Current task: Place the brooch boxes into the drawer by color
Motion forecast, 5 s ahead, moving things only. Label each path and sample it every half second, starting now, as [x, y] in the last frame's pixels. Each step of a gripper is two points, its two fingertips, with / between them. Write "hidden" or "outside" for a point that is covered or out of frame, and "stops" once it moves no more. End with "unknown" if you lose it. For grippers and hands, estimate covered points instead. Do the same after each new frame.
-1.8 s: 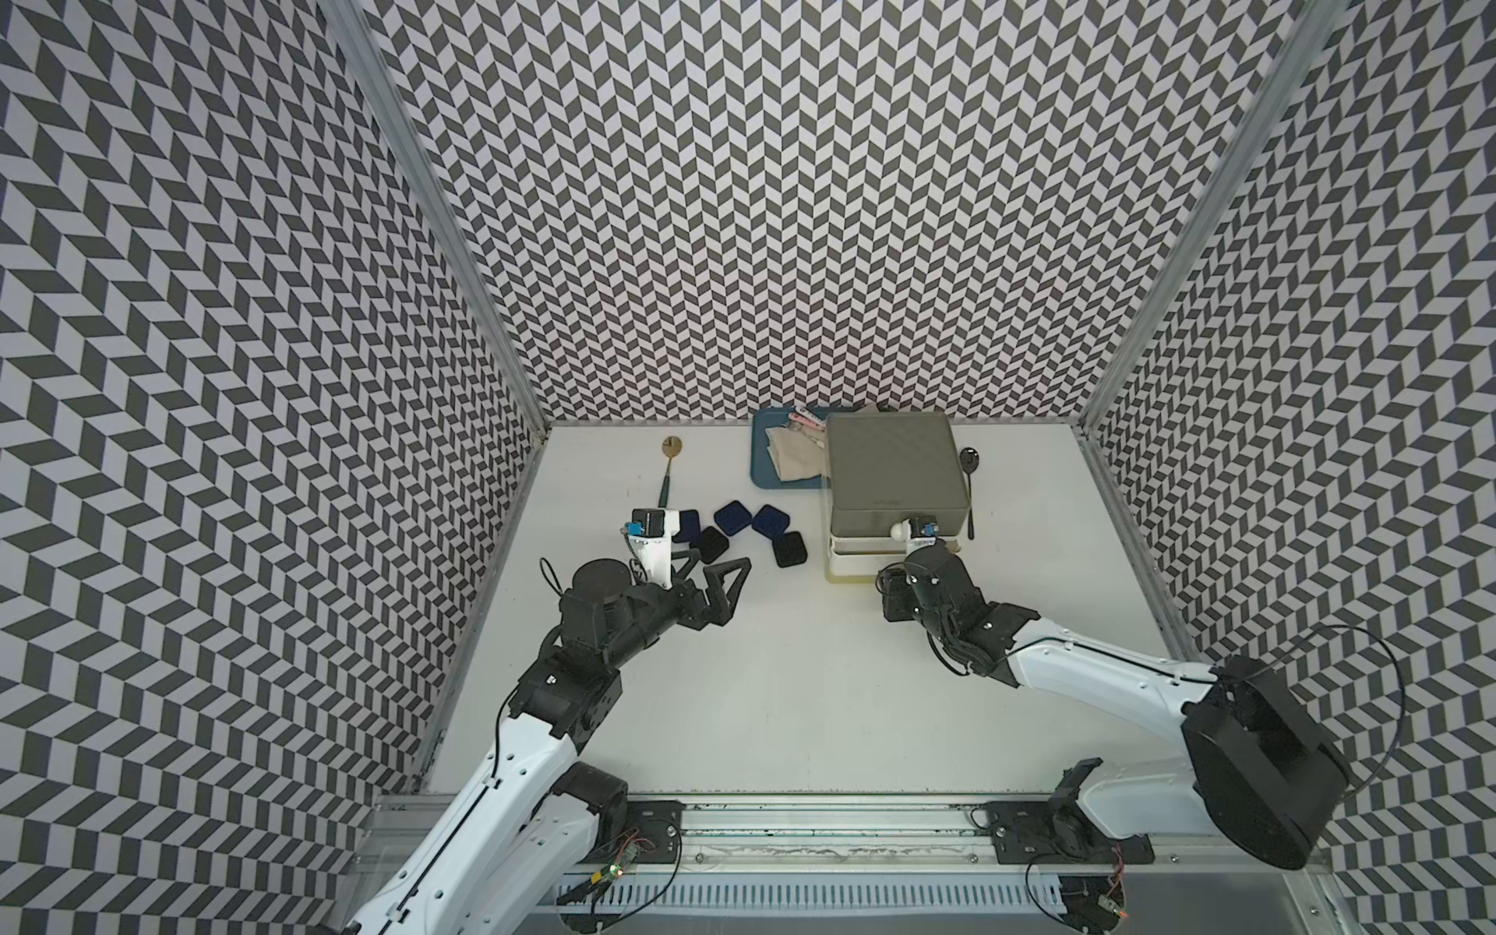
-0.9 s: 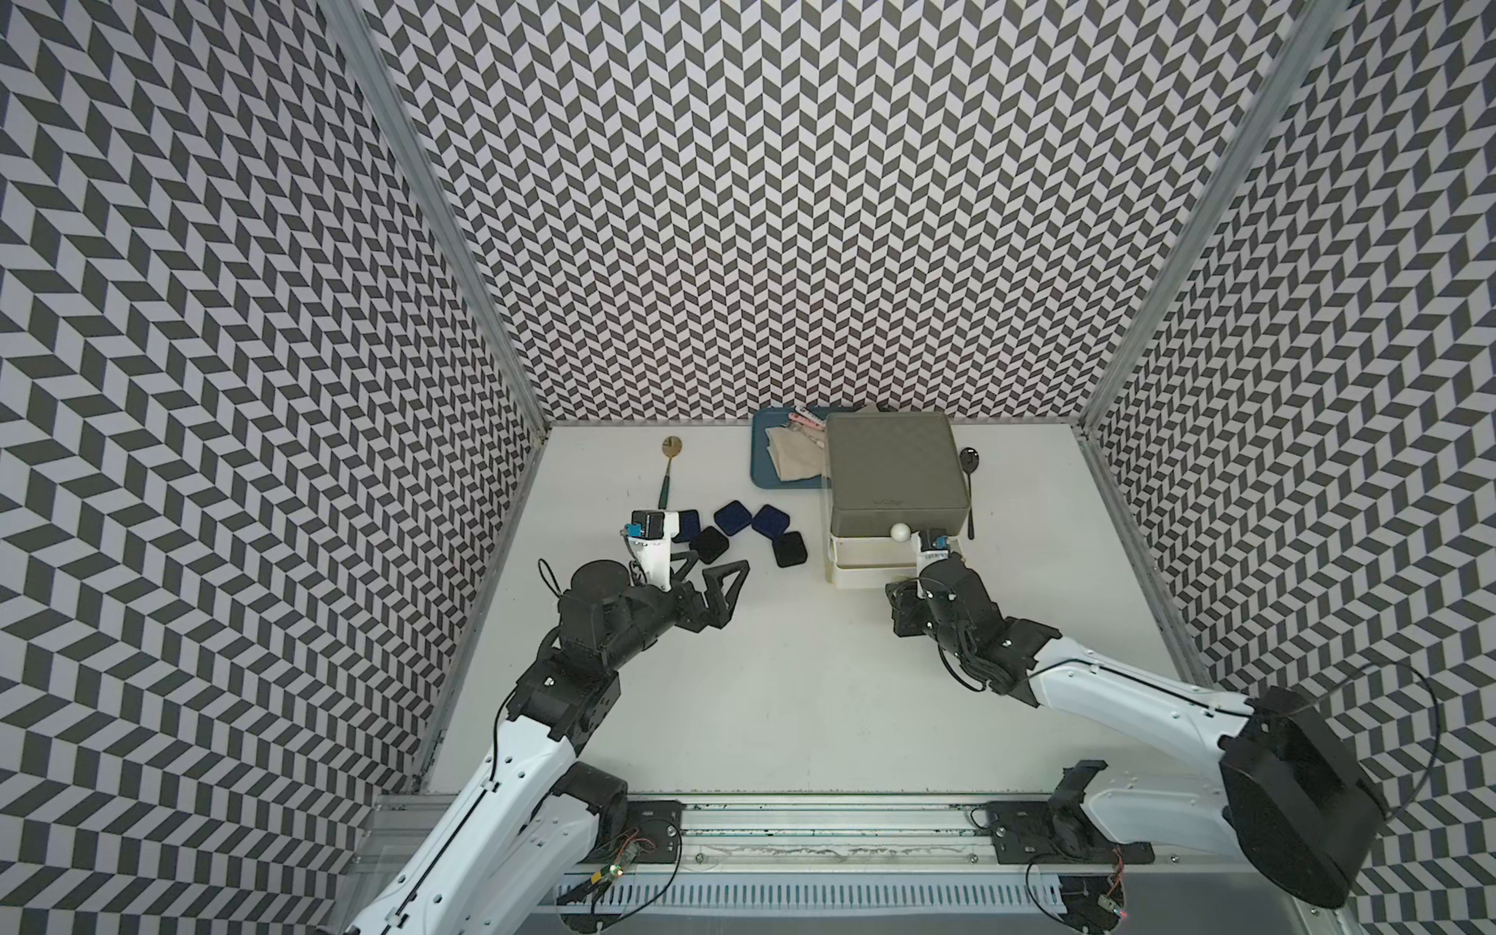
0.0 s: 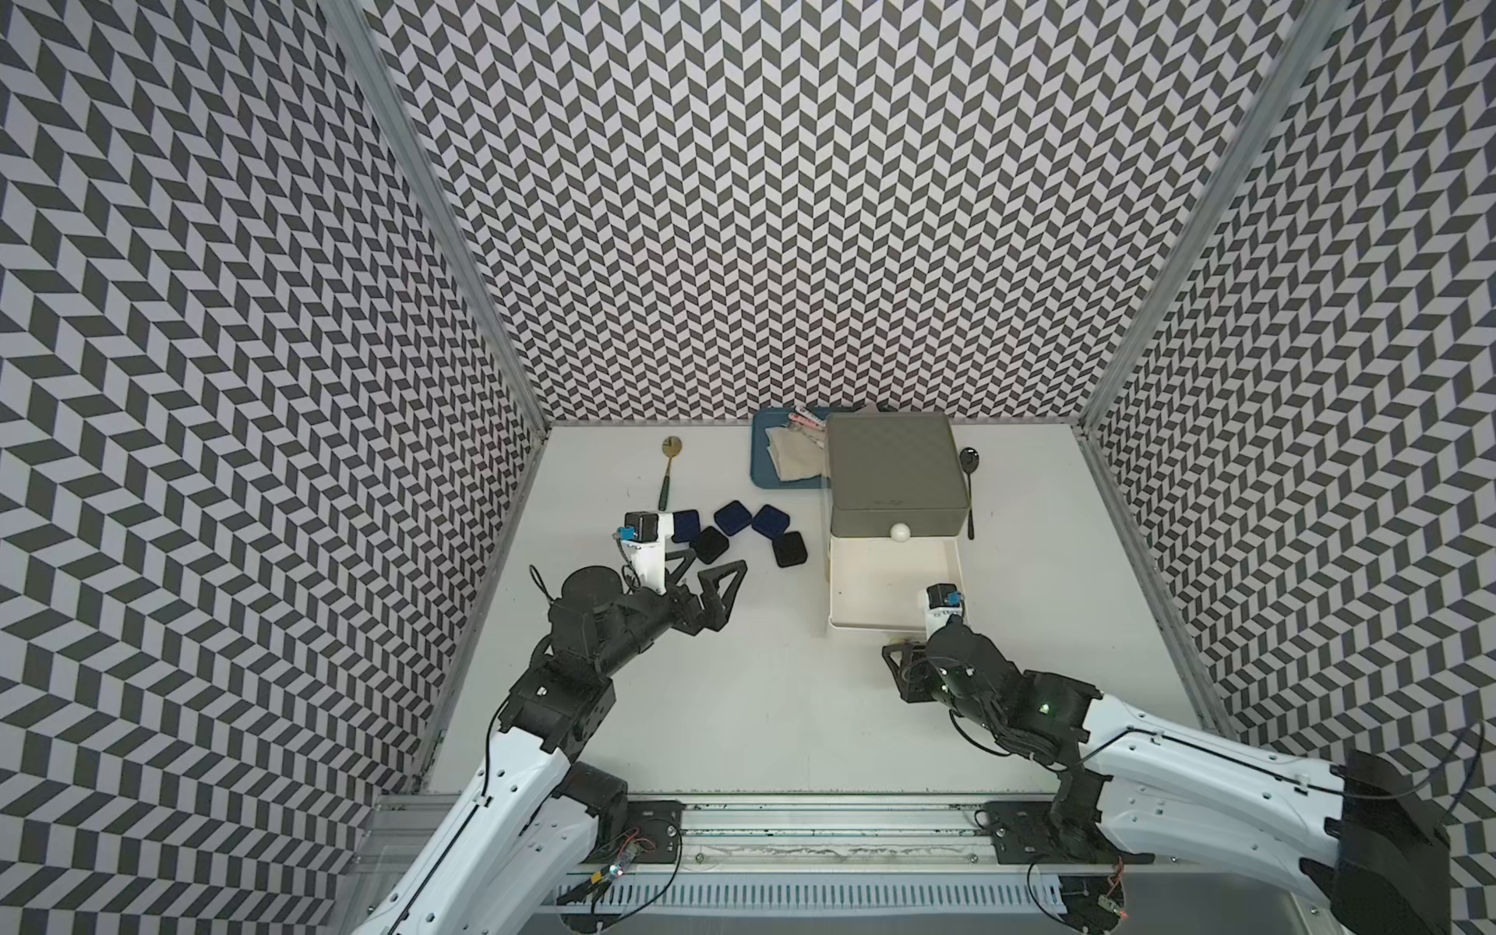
robot's left gripper: [695, 553]/[745, 566] [695, 555]/[744, 567] [695, 555]/[744, 567] [696, 557]/[745, 567] [687, 563]/[737, 555] [682, 551]/[727, 530] [679, 556]/[723, 530] [680, 559]/[724, 534] [691, 556]/[731, 535] [691, 559]/[725, 542] [691, 564]/[723, 551]
robot's right gripper: [883, 652]/[900, 652] [889, 654]/[905, 654] [893, 657]/[909, 657] [883, 665]/[919, 666] [899, 644]/[942, 641] [935, 611]/[985, 605] [953, 604]/[1002, 599] [961, 607]/[1006, 602] [966, 611]/[1010, 606] stops

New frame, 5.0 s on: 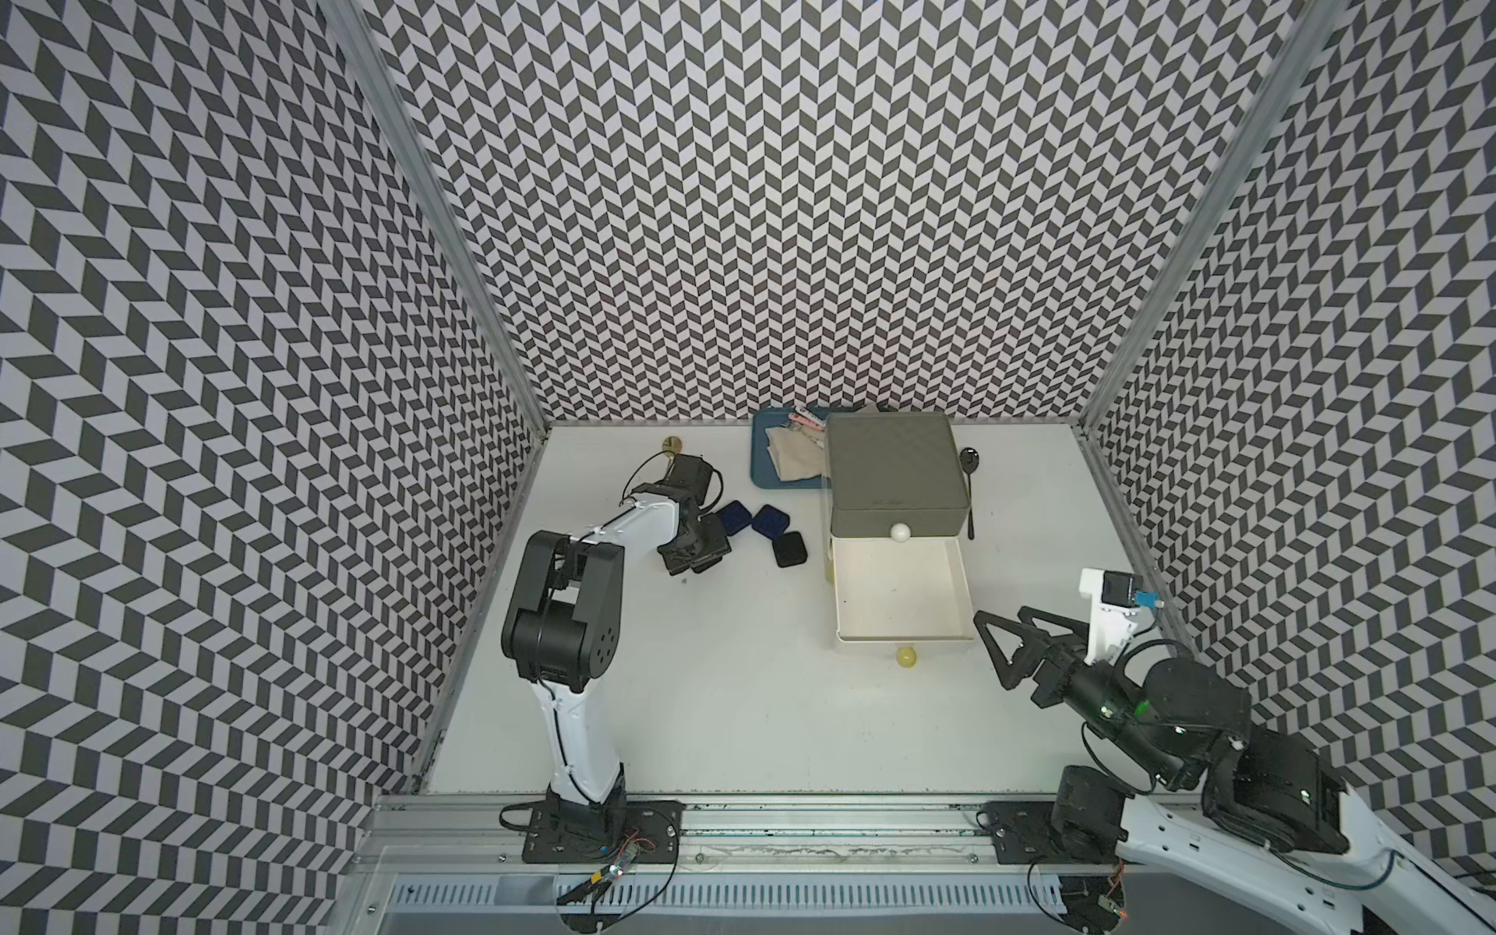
black brooch box: [706, 552] [729, 556] [748, 566] [767, 577] [785, 587] [787, 584] [801, 569] [836, 553] [869, 594] stops
robot's left gripper: [691, 564]/[723, 551] [712, 556]/[749, 553] [713, 551]/[750, 570] [742, 566]/[776, 595] [763, 576]/[797, 610] [763, 576]/[797, 610] [762, 573]/[797, 606] [729, 546]/[791, 583] [704, 534]/[762, 553] [706, 546]/[762, 565] [706, 549]/[761, 567]
robot's right gripper: [974, 615]/[1017, 612] [940, 590]/[994, 579] [883, 503]/[921, 492] [802, 528]/[836, 510] [774, 554]/[806, 534] [775, 580]/[797, 566] [778, 580]/[789, 571] [855, 532]/[866, 529] [872, 595]/[883, 595] stops

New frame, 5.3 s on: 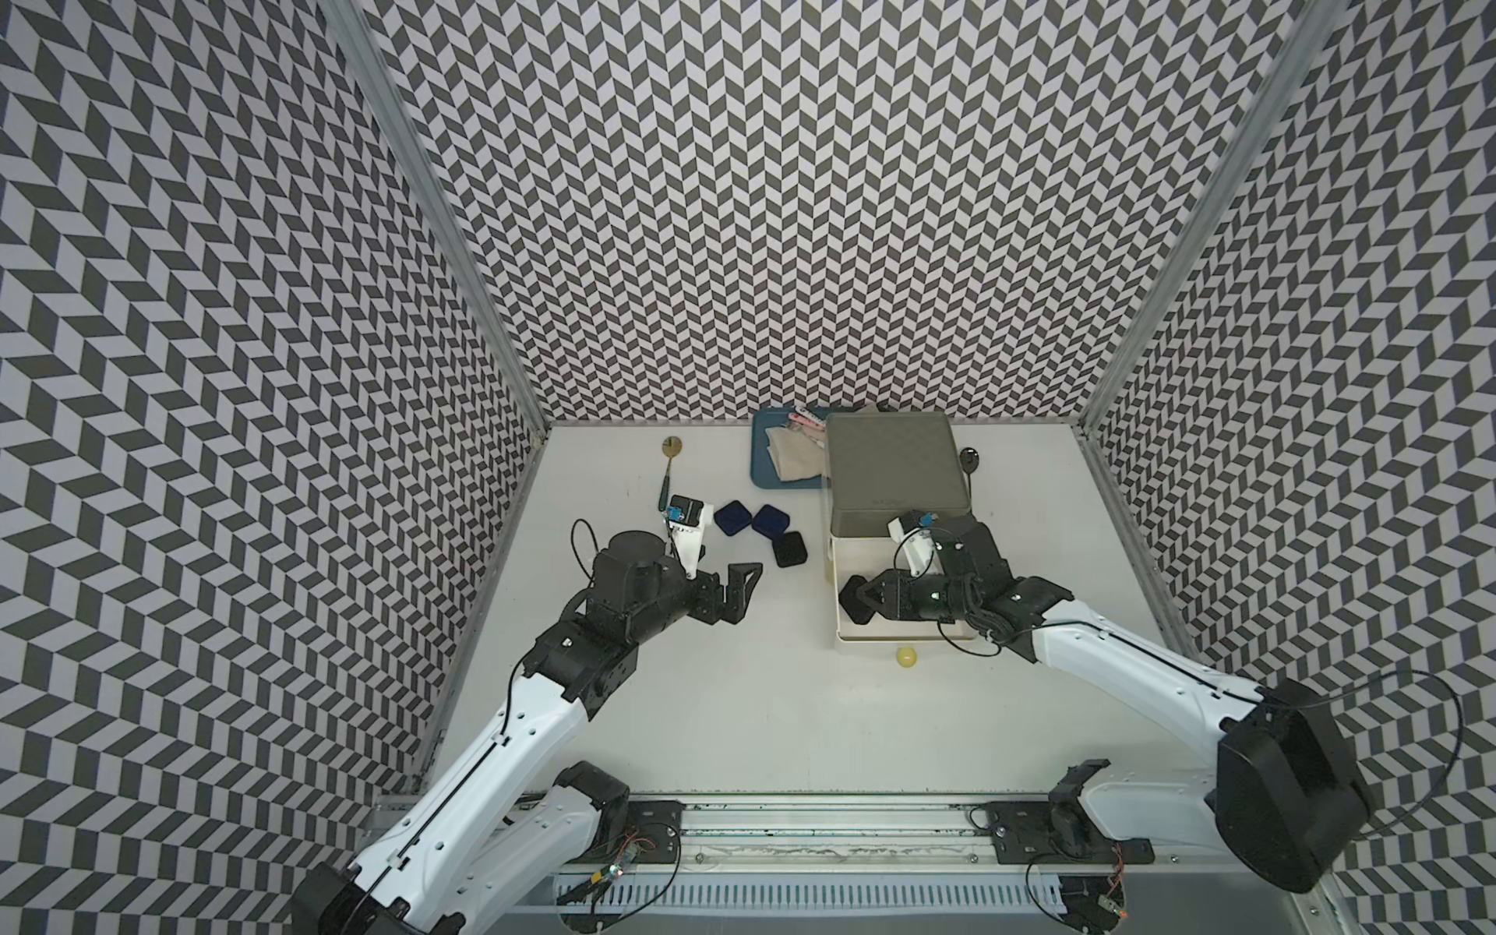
robot's left gripper: [705, 550]/[761, 568] [705, 550]/[760, 569] [709, 552]/[764, 568] [719, 561]/[772, 567] [746, 572]/[795, 562] [758, 562]/[807, 549] [761, 549]/[805, 539] [764, 551]/[805, 544] [773, 542]/[816, 534] [769, 547]/[809, 541] [766, 548]/[796, 545]
robot's right gripper: [859, 593]/[870, 593] [860, 592]/[875, 592] [862, 586]/[895, 586] [884, 554]/[923, 551] [913, 554]/[956, 547] [916, 560]/[961, 552] stops

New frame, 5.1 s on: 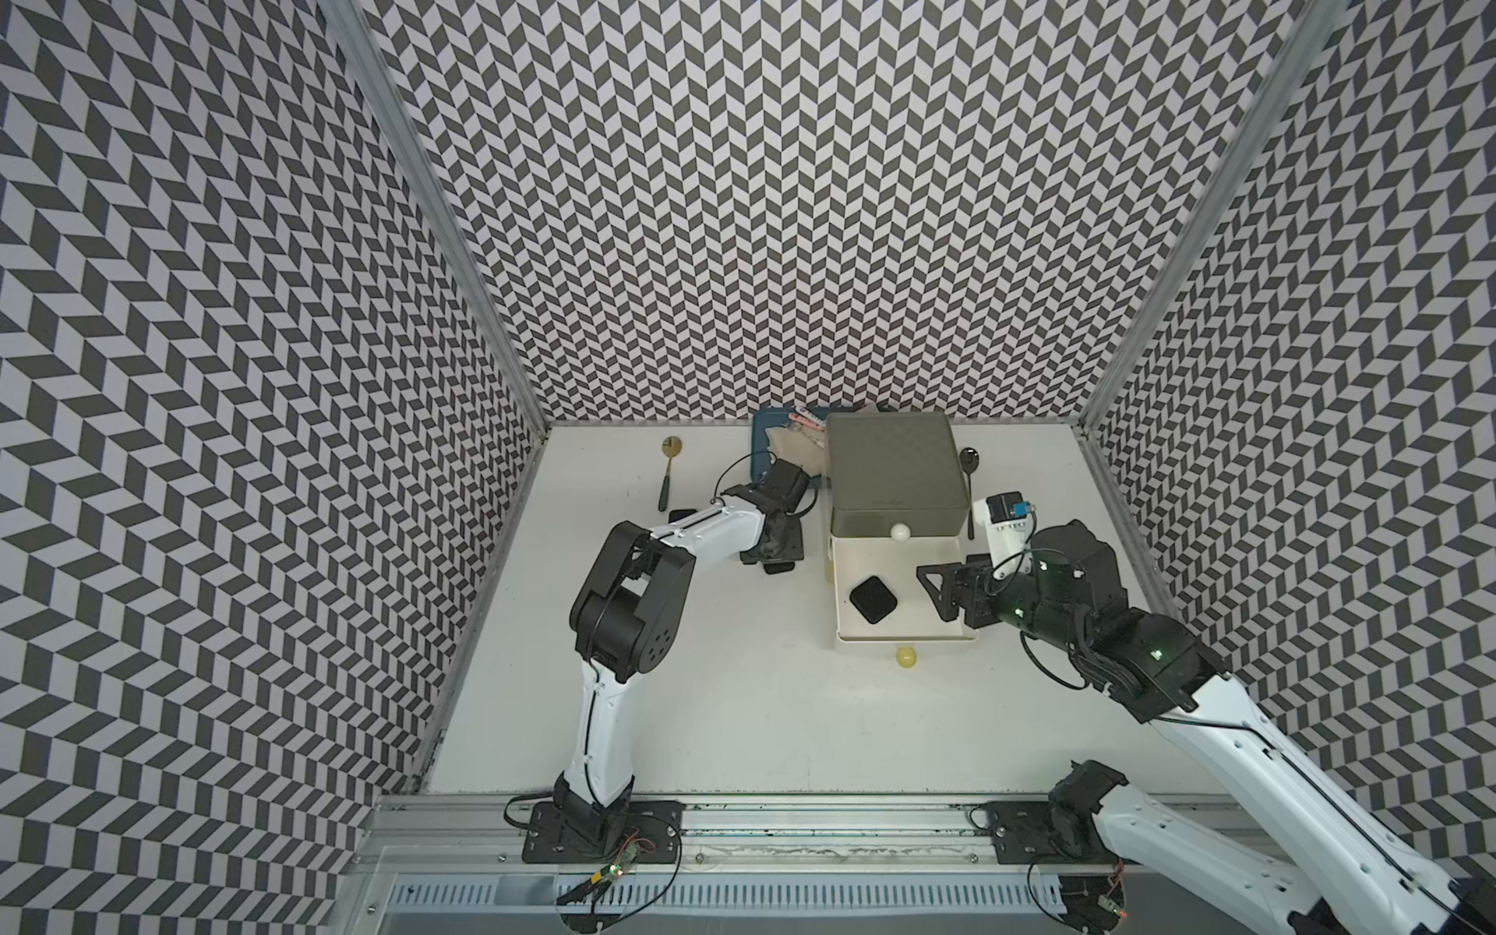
black brooch box: [778, 556] [750, 547] [748, 561] [787, 603] [799, 610] [802, 610] [806, 606] [831, 568] [926, 584] stops
robot's left gripper: [762, 552]/[793, 549] [731, 538]/[766, 540] [739, 541]/[772, 567] [777, 580]/[809, 615] [785, 583]/[819, 618] [787, 581]/[821, 616] [789, 580]/[824, 615] [776, 562]/[837, 616] [711, 534]/[771, 553] [728, 541]/[783, 561] [727, 541]/[782, 562]
robot's right gripper: [918, 571]/[967, 560] [909, 573]/[954, 561] [872, 558]/[898, 540] [829, 550]/[857, 532] [804, 576]/[830, 558] [793, 604]/[814, 587] [798, 601]/[806, 593] [824, 566]/[836, 559] [924, 578]/[937, 577] stops

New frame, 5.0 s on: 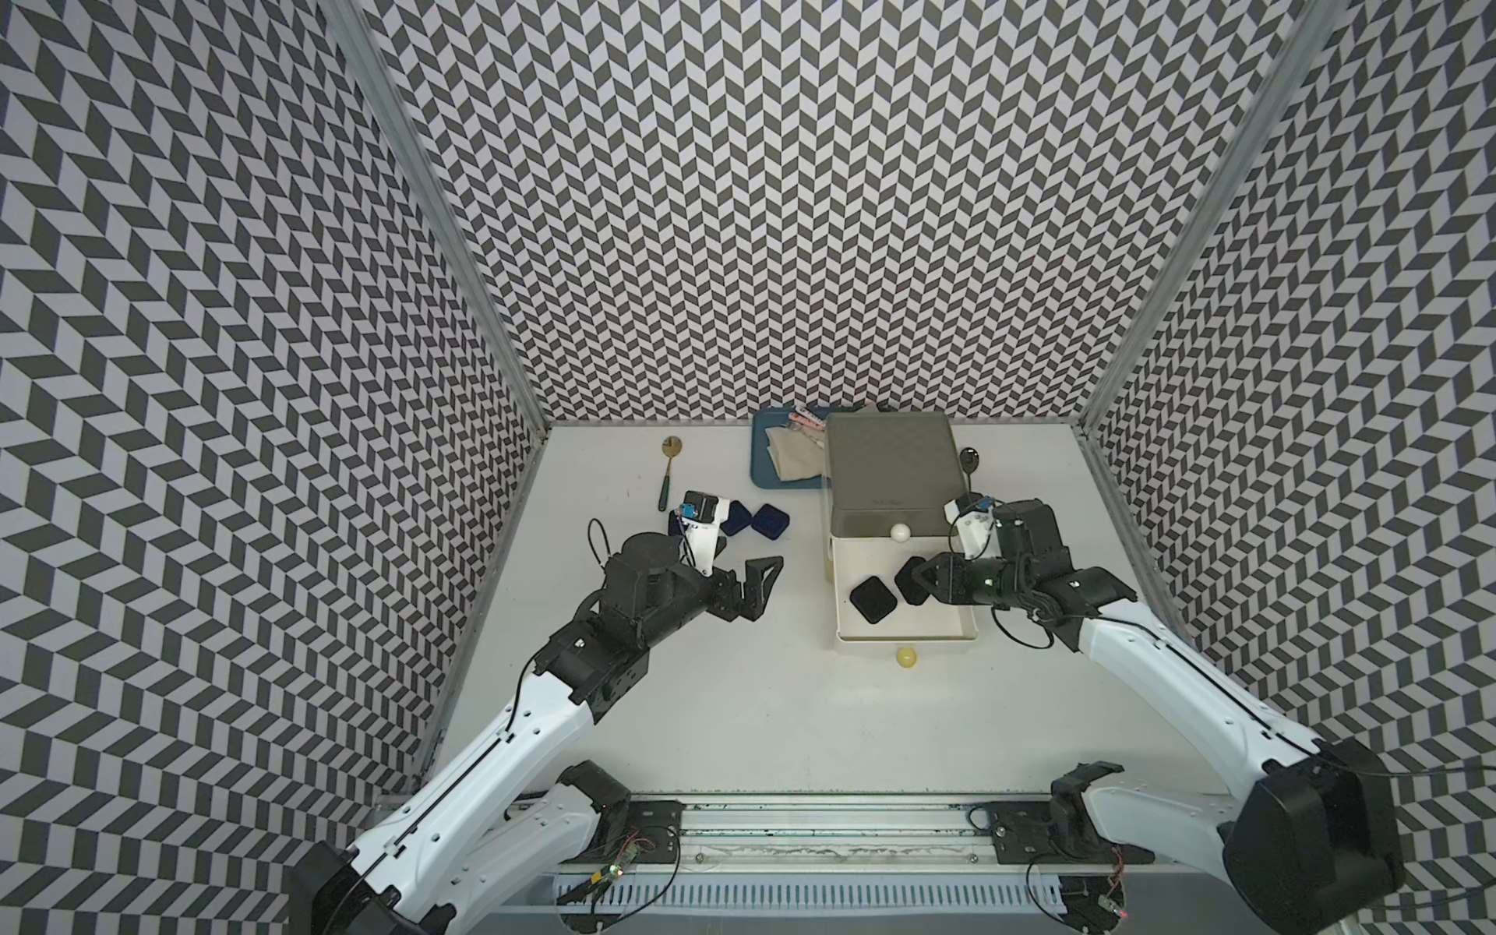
robot's left gripper: [727, 541]/[782, 562] [727, 541]/[782, 561] [726, 539]/[781, 559] [720, 536]/[777, 551] [693, 537]/[748, 536] [690, 536]/[743, 532] [685, 547]/[738, 545] stops
robot's right gripper: [915, 573]/[927, 574] [910, 580]/[923, 581] [910, 582]/[936, 582] [915, 553]/[948, 553] [912, 591]/[943, 584] [896, 678]/[924, 673] [894, 668]/[921, 666] [893, 664]/[918, 663] [896, 663]/[918, 662] [898, 662]/[914, 662] [903, 645]/[920, 644]

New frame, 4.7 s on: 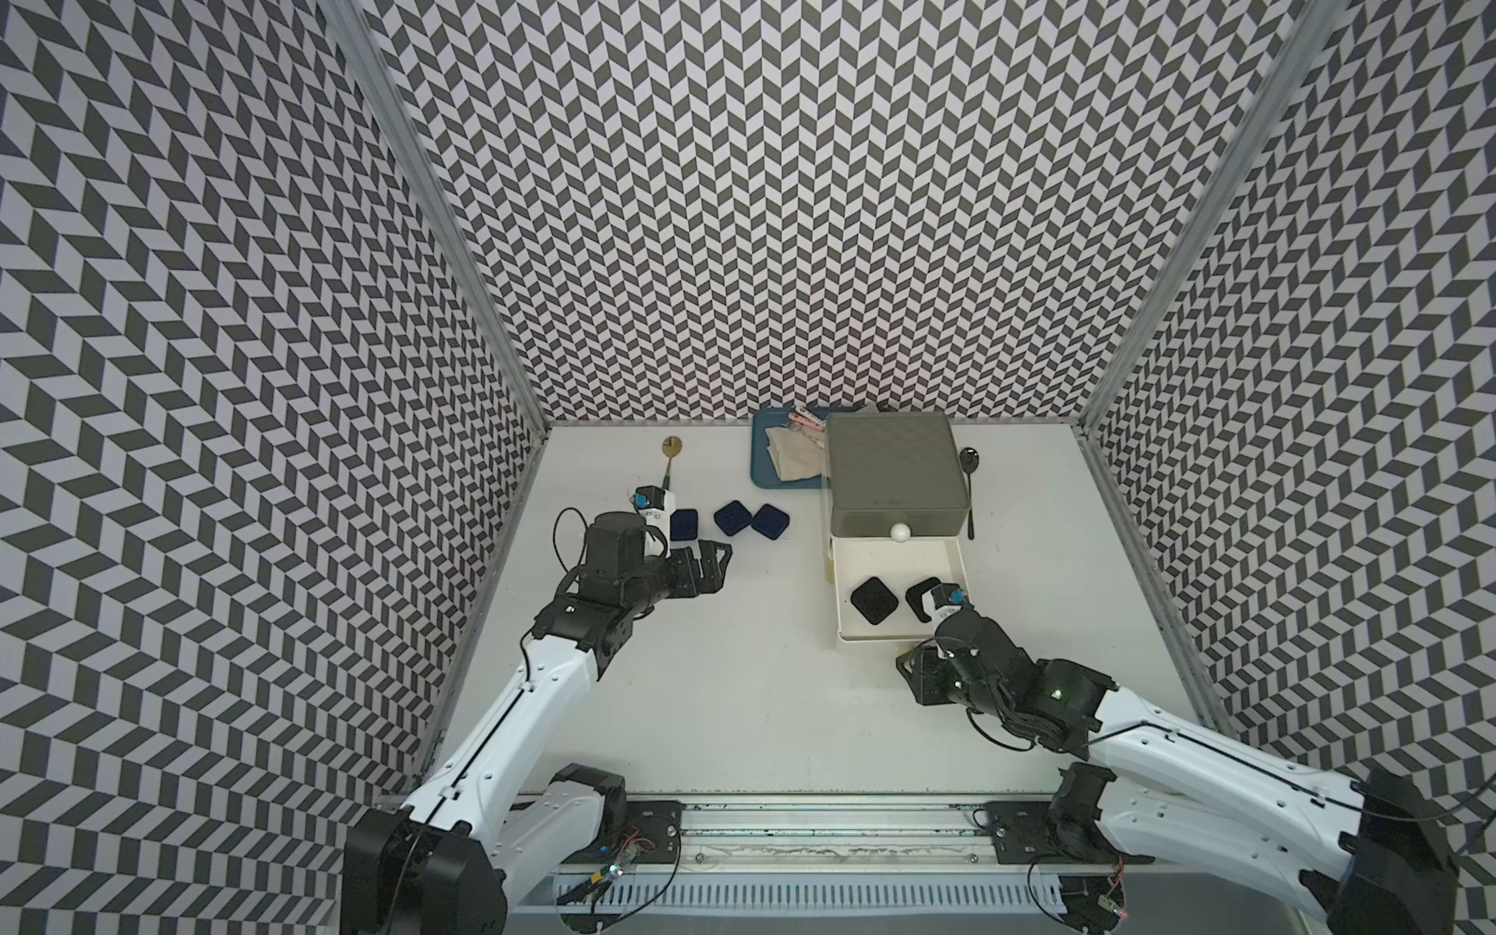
cream drawer with yellow knob: [902, 591] [900, 570] [898, 559] [898, 559] [898, 559] [898, 554] [898, 547] [893, 528] stops
black brooch box: [872, 598] [872, 577] [870, 563] [870, 563] [870, 563] [870, 559] [870, 552] [867, 533] [867, 528] hidden hidden
black brooch box: [928, 601] [926, 577] [923, 566] [923, 566] [923, 566] [923, 561] [923, 554] hidden hidden hidden hidden
robot's right gripper: [900, 661]/[916, 660] [907, 629]/[921, 629] [897, 601]/[911, 601] [902, 634]/[928, 632] [894, 623]/[920, 621] [894, 618]/[912, 617] [895, 604]/[912, 603] [886, 582]/[903, 581] [885, 577]/[901, 576] [887, 570]/[903, 570] [883, 561]/[902, 561]

